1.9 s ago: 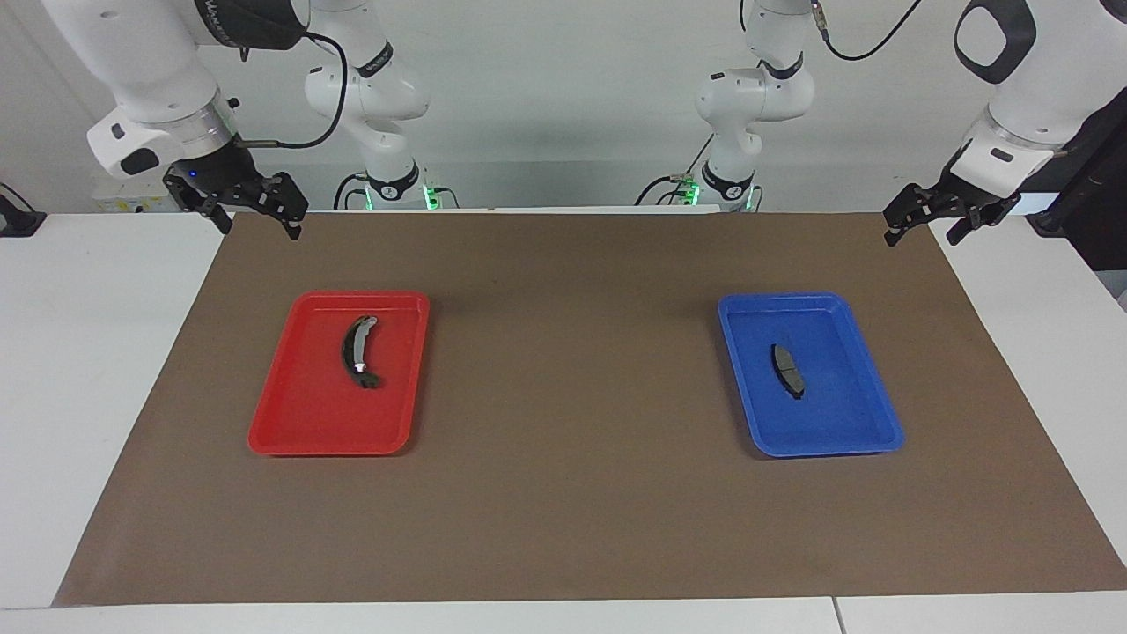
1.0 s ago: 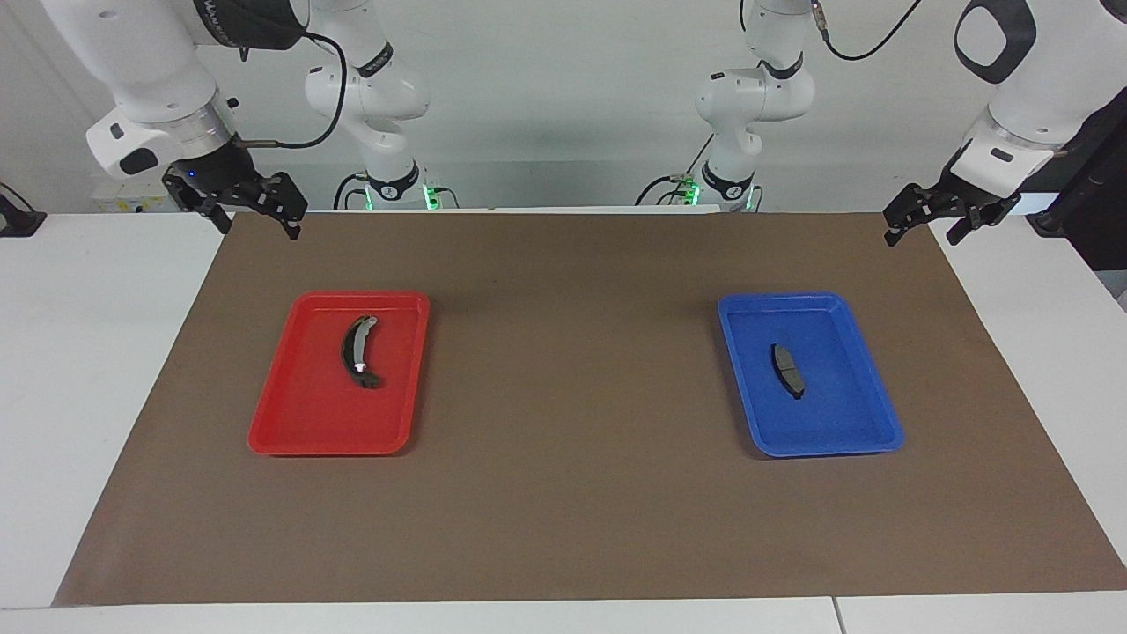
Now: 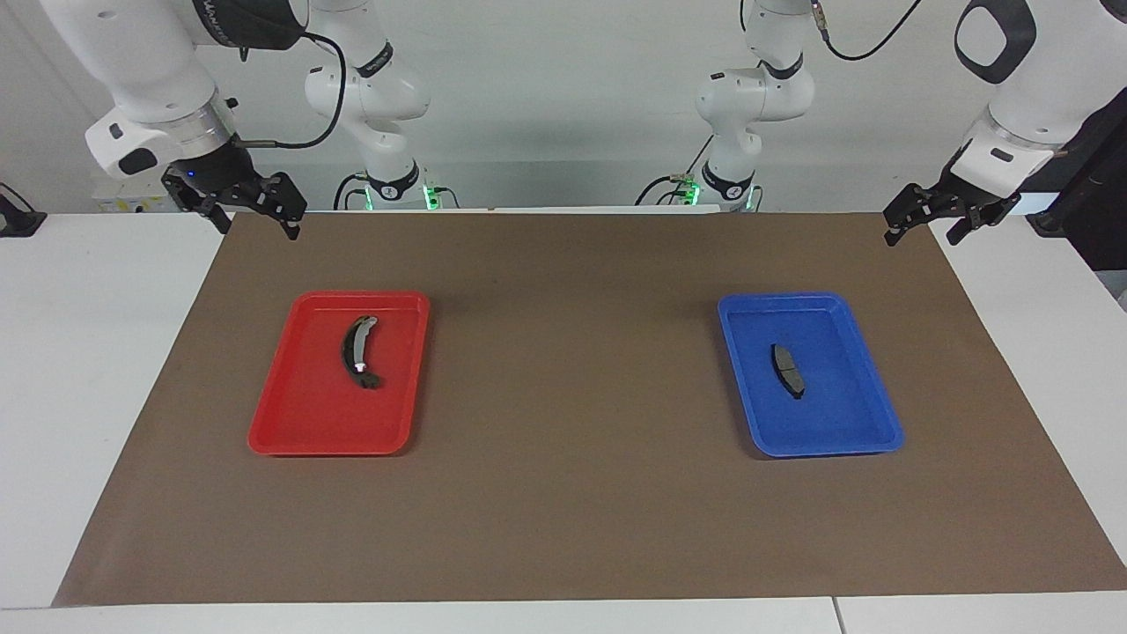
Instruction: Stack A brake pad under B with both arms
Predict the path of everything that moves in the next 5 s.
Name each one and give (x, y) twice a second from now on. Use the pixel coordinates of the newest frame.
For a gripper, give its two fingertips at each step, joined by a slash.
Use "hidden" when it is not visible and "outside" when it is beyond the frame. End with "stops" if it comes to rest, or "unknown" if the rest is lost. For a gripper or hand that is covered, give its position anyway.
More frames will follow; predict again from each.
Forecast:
small dark brake pad: (787, 370) (787, 370) (787, 370) (787, 370) (791, 372) (760, 366) (672, 364) (601, 372) (588, 372) stops
long curved brake pad: (359, 352) (359, 352) (359, 352) (359, 352) (359, 352) (359, 352) (359, 352) (359, 352) (355, 349) (383, 344) (486, 348)
robot's left gripper: (894, 244)/(952, 242) (874, 276)/(931, 275) (805, 333)/(853, 332) (773, 367)/(814, 364) (780, 370)/(799, 369) (781, 360)/(800, 358) (642, 358)/(661, 356) (581, 368)/(600, 367) (573, 369)/(619, 367) (676, 355)/(723, 349) (803, 339)/(853, 333)
robot's right gripper: (227, 228)/(291, 234) (227, 228)/(291, 234) (244, 256)/(305, 260) (292, 319)/(346, 314) (322, 347)/(371, 340) (331, 358)/(379, 350) (332, 360)/(377, 351) (345, 361)/(367, 356) (335, 358)/(357, 355) (368, 348)/(392, 345) (470, 352)/(494, 349)

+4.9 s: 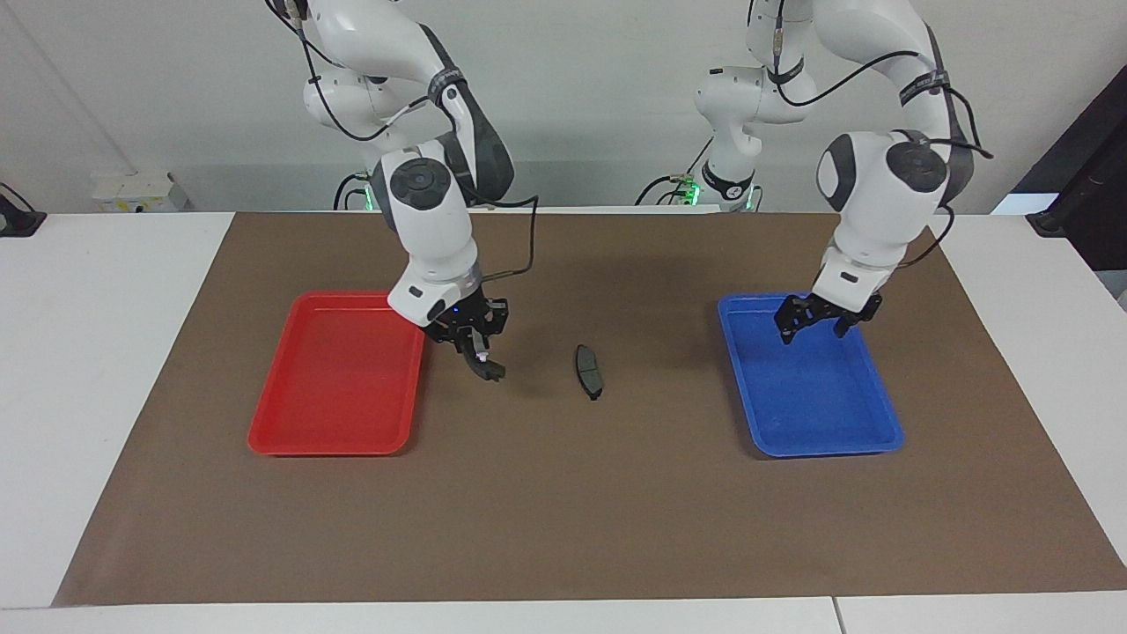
long curved brake pad: (479, 347) (542, 358) (588, 366) stops
robot's left gripper: (790, 343)/(839, 337) (885, 281)/(941, 275) (901, 252)/(959, 248) stops
robot's right gripper: (460, 350)/(484, 346) (545, 376)/(568, 373) (567, 376)/(589, 371) (562, 378)/(583, 375) (566, 381)/(587, 376) (567, 380)/(588, 376) (567, 380)/(588, 376) (557, 377)/(600, 368) (478, 378)/(532, 375) (335, 352)/(392, 361) (255, 274)/(316, 284)

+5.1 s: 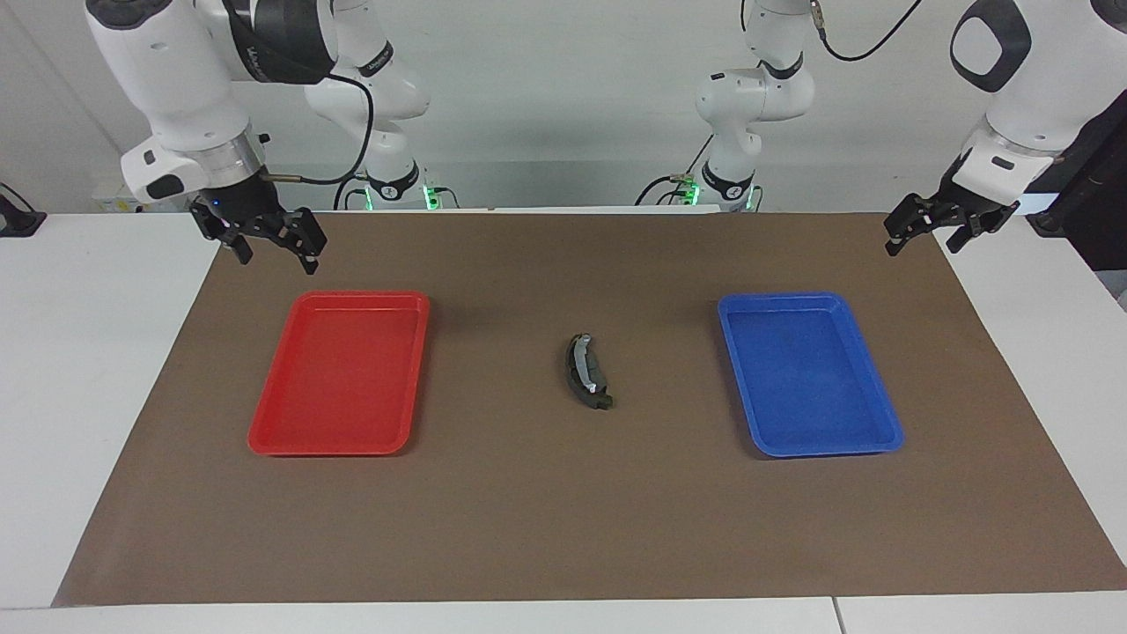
robot's right gripper: (248, 260)/(309, 270) (227, 223)/(289, 233) stops

